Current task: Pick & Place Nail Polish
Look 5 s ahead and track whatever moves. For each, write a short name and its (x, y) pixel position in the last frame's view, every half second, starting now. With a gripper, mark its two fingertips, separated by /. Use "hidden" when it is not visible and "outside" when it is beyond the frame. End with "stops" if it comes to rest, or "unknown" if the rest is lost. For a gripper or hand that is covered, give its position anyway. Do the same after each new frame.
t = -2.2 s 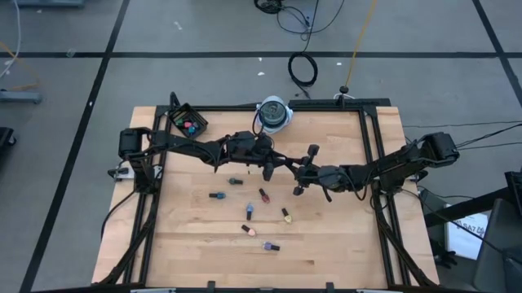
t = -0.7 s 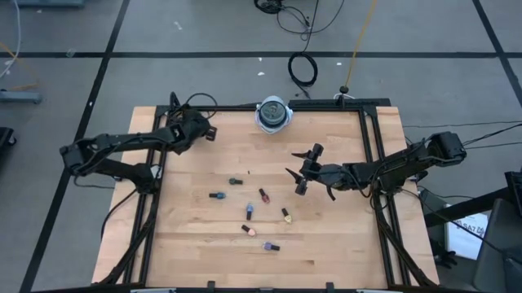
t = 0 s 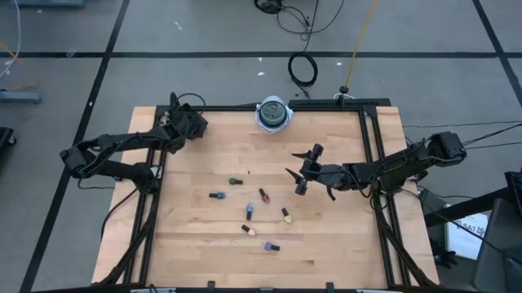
robot's left gripper: (178, 122)/(186, 122) (175, 121)/(191, 123) (178, 123)/(193, 125) (200, 127)/(213, 131) (183, 122)/(197, 125) (187, 121)/(201, 124) (206, 137)/(217, 143) (202, 137)/(213, 143) (206, 134)/(217, 139) stops
robot's right gripper: (285, 167)/(290, 155) (285, 168)/(290, 155) (285, 199)/(287, 185) (282, 222)/(287, 210) (285, 222)/(290, 211) (285, 223)/(291, 211) (285, 222)/(291, 211) (285, 222)/(291, 211) (288, 220)/(293, 208) (290, 219)/(293, 208) (292, 217)/(293, 212)

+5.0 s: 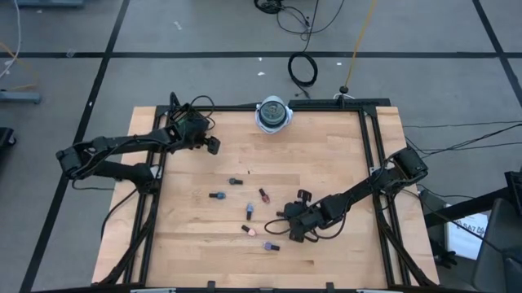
cream nail polish bottle: (284, 214) (283, 215) (274, 194) (273, 174) (277, 159) stops
robot's left gripper: (207, 134)/(218, 140) (207, 134)/(218, 139) (211, 130)/(222, 135) (219, 128)/(229, 133) (233, 131)/(239, 139) (246, 147)/(248, 162) (256, 149)/(259, 165) (275, 150)/(279, 164) (284, 151)/(288, 164) (284, 152)/(287, 160) (284, 154)/(285, 156)
robot's right gripper: (292, 217)/(293, 212) (286, 218)/(286, 212) (277, 196)/(278, 191) (271, 175)/(271, 170) (280, 160)/(280, 156) stops

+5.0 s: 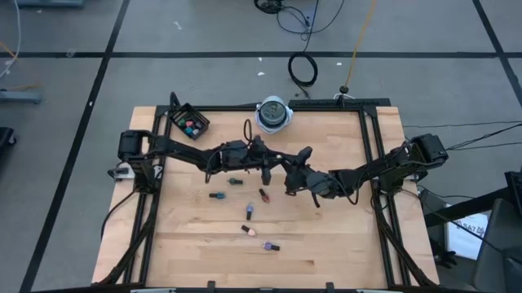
cream nail polish bottle: (277, 158) (262, 148) (234, 158) (217, 166) (214, 130) hidden hidden hidden hidden hidden hidden
robot's left gripper: (284, 154)/(285, 156) (270, 144)/(271, 146) (244, 149)/(244, 151) (223, 173)/(222, 175) (213, 123)/(214, 124) (190, 118)/(193, 118) (184, 117)/(194, 117) (184, 117)/(195, 117) (188, 118)/(199, 119) stops
robot's right gripper: (279, 160)/(281, 155) (280, 167)/(282, 159) (292, 171)/(294, 163) (297, 165)/(299, 157) (297, 165)/(299, 158) (297, 164)/(299, 156) (297, 163)/(299, 156) (288, 175)/(290, 166) (264, 201)/(267, 188) (264, 202)/(267, 191) (265, 205)/(267, 194)

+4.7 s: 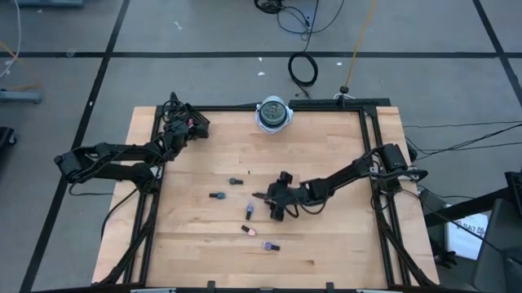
red nail polish bottle: (260, 195) (260, 198) (260, 200) (262, 197) (267, 180) (272, 165) (268, 160) (264, 166) (260, 201) (267, 224) (273, 227)
robot's left gripper: (190, 119)/(200, 119) (190, 119)/(200, 119) (190, 119)/(200, 119) (190, 119)/(200, 119) (199, 120)/(209, 121) (227, 132)/(230, 137) (252, 147)/(253, 155) (260, 147)/(262, 155) (257, 141)/(261, 148) stops
robot's right gripper: (264, 201)/(268, 189) (266, 206)/(267, 196) (266, 204)/(267, 198) (265, 198)/(265, 193) (267, 185)/(266, 180) (273, 166)/(273, 162) (268, 159)/(268, 154) (265, 163)/(266, 158) (259, 205)/(257, 200) (279, 231)/(272, 228) (280, 230)/(274, 226)

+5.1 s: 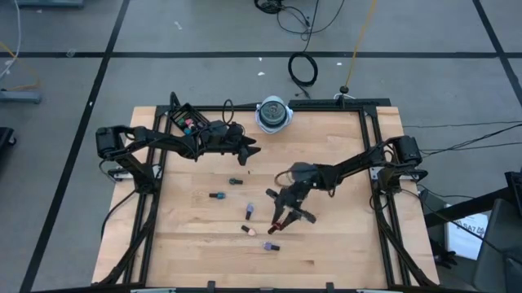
red nail polish bottle: (274, 228) (275, 174) (266, 159) (263, 158) (263, 157) (263, 157) (263, 157) (250, 151) (238, 145) (226, 138) hidden
robot's left gripper: (257, 141)/(261, 148) (259, 146)/(262, 152) (259, 150)/(263, 157) (262, 152)/(266, 160) (263, 154)/(267, 161) (266, 154)/(270, 160) (268, 153)/(272, 160) (269, 156)/(270, 157) (265, 150)/(266, 152) (233, 136)/(234, 137) (210, 127)/(212, 128)
robot's right gripper: (278, 230)/(273, 226) (276, 168)/(277, 163) (264, 161)/(265, 156) (260, 161)/(261, 156) (259, 160)/(260, 155) (259, 160)/(260, 155) (259, 160)/(260, 155) (260, 159)/(261, 154) (259, 163)/(263, 152) (264, 166)/(267, 155) (280, 167)/(280, 156)

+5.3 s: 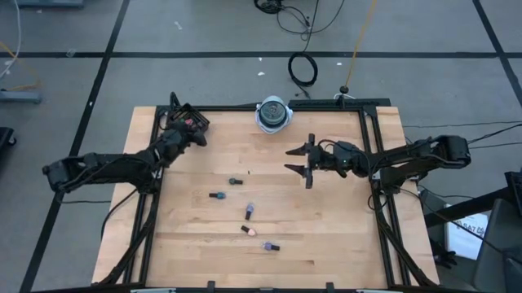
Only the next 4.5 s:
robot's left gripper: (197, 124)/(199, 124) (185, 119)/(187, 119) (185, 119)/(189, 119) (184, 118)/(191, 118) (183, 117)/(194, 116) (197, 117)/(207, 120) (214, 128)/(221, 133) (226, 135)/(230, 142) stops
robot's right gripper: (283, 165)/(284, 154) (283, 166)/(284, 155) (283, 165)/(284, 155) (283, 166)/(284, 155) (283, 166)/(284, 155) (285, 192)/(285, 181) (273, 234)/(273, 222) (271, 254)/(271, 243) (276, 249)/(276, 238) (275, 246)/(273, 235)

